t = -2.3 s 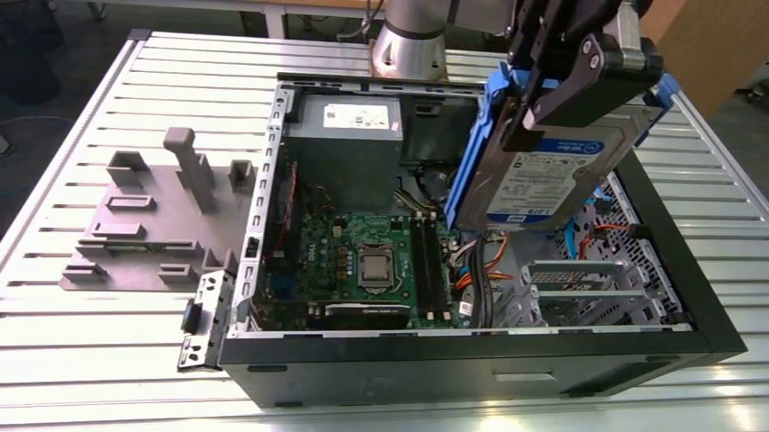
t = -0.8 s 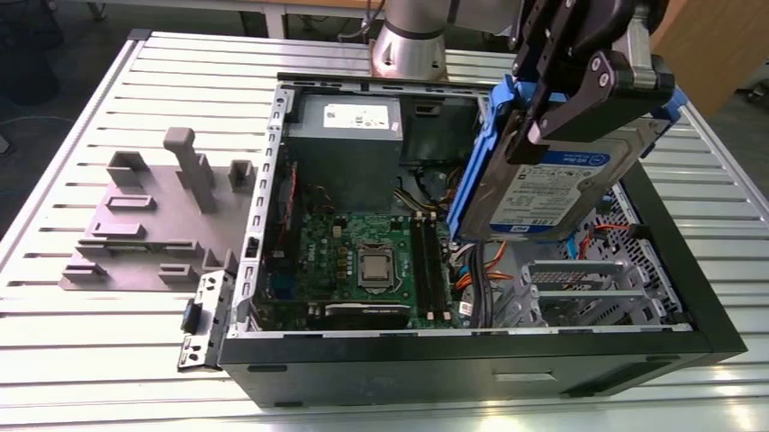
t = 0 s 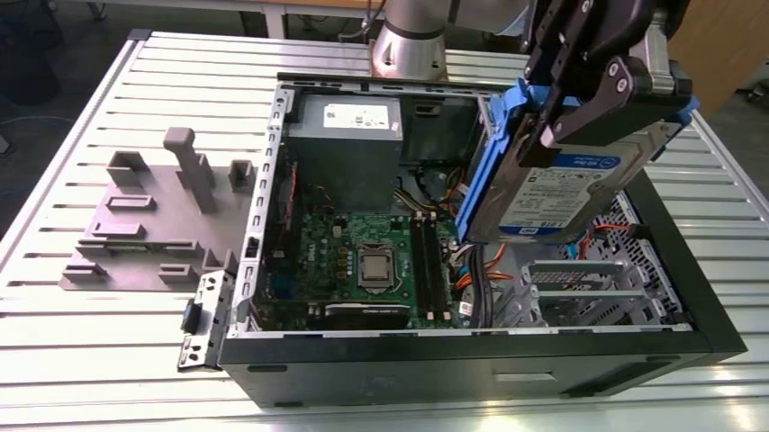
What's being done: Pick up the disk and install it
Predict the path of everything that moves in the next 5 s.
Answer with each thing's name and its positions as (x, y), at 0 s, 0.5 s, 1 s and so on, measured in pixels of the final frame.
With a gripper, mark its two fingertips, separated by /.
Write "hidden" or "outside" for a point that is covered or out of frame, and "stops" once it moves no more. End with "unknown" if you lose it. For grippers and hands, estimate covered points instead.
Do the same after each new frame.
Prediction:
hard disk in blue caddy: (566, 168) (572, 172) (579, 176) (585, 180) (592, 184) (602, 188) (612, 191) (621, 194) (626, 196) stops
gripper: (523, 131)/(532, 159) (527, 137)/(536, 166) (531, 142)/(540, 171) (539, 144)/(549, 173) (551, 146)/(561, 176) (561, 150)/(572, 179) (571, 153)/(583, 183) (581, 157)/(593, 187) (583, 159)/(596, 189) stops

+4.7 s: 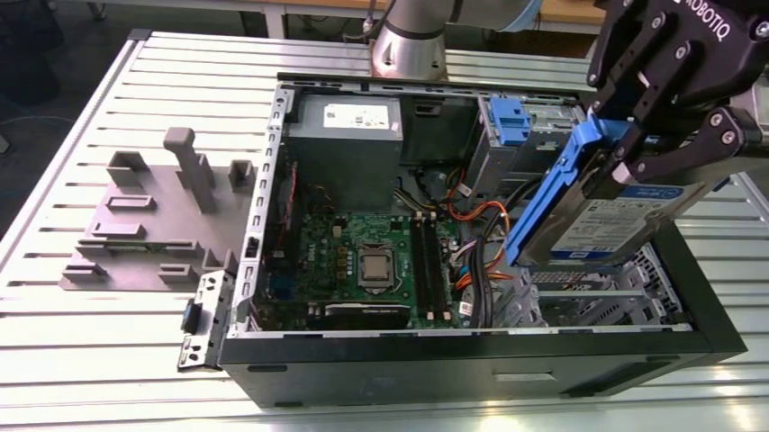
hard disk in blue caddy: (626, 196) (631, 199) (637, 202) (643, 205) (645, 208) (648, 211) (650, 214) (650, 215) stops
gripper: (584, 159)/(597, 189) (589, 162)/(601, 192) (598, 166)/(611, 195) (604, 169)/(617, 199) (607, 173)/(621, 203) (609, 176)/(623, 205) (612, 178)/(626, 208) (614, 180)/(628, 209) (613, 182)/(628, 211) stops

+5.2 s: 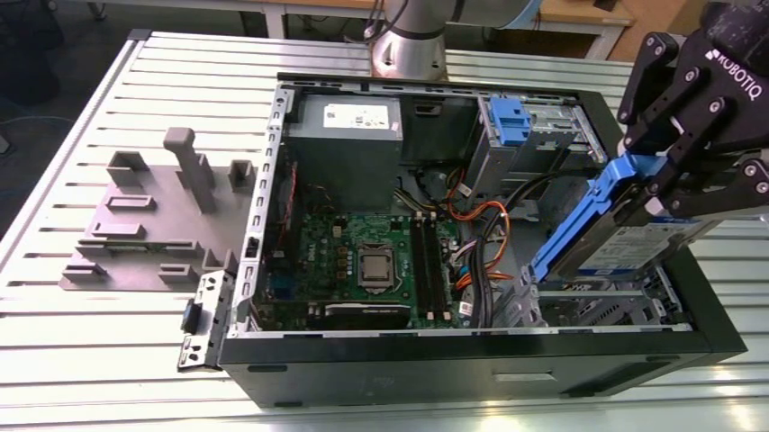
hard disk in blue caddy: (651, 221) (650, 223) (648, 226) (647, 228) (645, 230) (644, 233) (641, 236) (640, 238) stops
gripper: (613, 188)/(627, 217) (612, 190)/(626, 220) (611, 193)/(624, 222) (609, 196)/(622, 225) (607, 200)/(620, 228) (606, 203)/(619, 232) (604, 208)/(616, 236) (602, 210)/(614, 239) stops

